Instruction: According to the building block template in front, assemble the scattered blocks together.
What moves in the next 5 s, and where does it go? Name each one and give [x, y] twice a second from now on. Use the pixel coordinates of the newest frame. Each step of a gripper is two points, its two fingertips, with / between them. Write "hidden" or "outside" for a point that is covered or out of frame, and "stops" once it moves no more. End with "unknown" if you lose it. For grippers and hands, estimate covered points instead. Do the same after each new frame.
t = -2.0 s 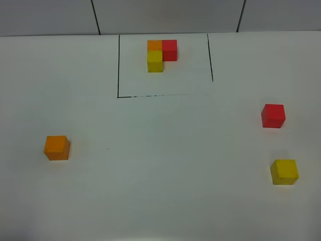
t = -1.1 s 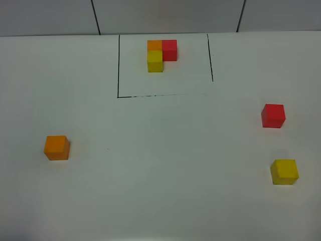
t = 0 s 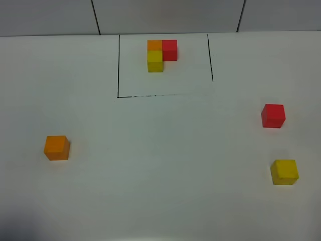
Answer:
orange block: [57, 148] [57, 148] [57, 148] [57, 148] [57, 148] [57, 148] [57, 148] [56, 147] [80, 134] [106, 121] [151, 110]
left gripper: outside [1, 165]/[3, 161] [18, 144]/[56, 145] [23, 143]/[66, 143] [25, 145]/[67, 144] [27, 147]/[69, 145] [34, 154]/[72, 152] [42, 153]/[65, 151] [74, 141]/[84, 133] [106, 129]/[103, 115] [145, 125]/[149, 107]

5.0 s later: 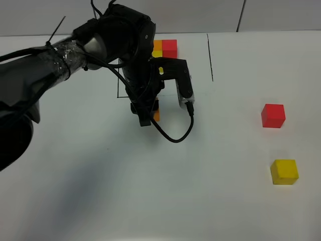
orange block: [151, 110] [154, 116] stops
left gripper: [145, 125]/[149, 107] [147, 131]/[152, 113] [148, 131]/[152, 113] [149, 132]/[153, 111] [150, 122]/[154, 102] [151, 100]/[158, 86] [96, 69]/[119, 70] [28, 40]/[70, 56] outside outside outside

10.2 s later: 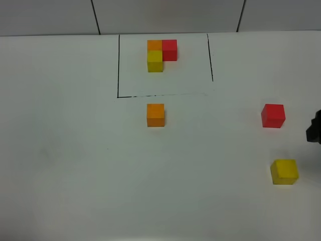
red block: [273, 116] [273, 116] [273, 116] [273, 116] [247, 110] [218, 106] [195, 109] [183, 114] [182, 114] [182, 114] [177, 115]
right gripper: [309, 141]/[320, 145] [282, 118]/[315, 120] [265, 117]/[304, 118] [261, 123]/[294, 123] [241, 123]/[259, 113] [218, 123]/[223, 104] [200, 125]/[199, 106] [188, 129]/[186, 110] [186, 130]/[185, 111] [186, 131]/[185, 111] [182, 132]/[180, 113]

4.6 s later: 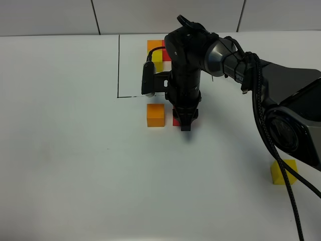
red block: [182, 114] [177, 115] [176, 115] [173, 115] stops
right gripper: [186, 131]/[185, 111] [182, 132]/[180, 113] [181, 132]/[179, 113] [179, 132]/[177, 113] [179, 132]/[176, 113] [181, 133]/[176, 111] [201, 134]/[206, 110] [232, 136]/[252, 111] [264, 159]/[298, 151] [271, 176]/[308, 176] [272, 181]/[302, 181]

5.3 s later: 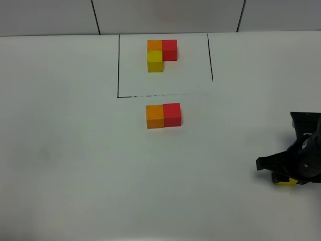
yellow block: [286, 173] [230, 147] [172, 141] [156, 137] [156, 139] [157, 137] [157, 132] stops
right gripper: [275, 182]/[300, 183] [218, 158]/[239, 159] [162, 151]/[183, 150] [146, 146]/[167, 145] [147, 149]/[167, 147] [147, 147]/[167, 145] [148, 142]/[167, 141] [148, 141]/[167, 140] [147, 141]/[167, 140] [145, 140]/[168, 139] [137, 139]/[171, 136]

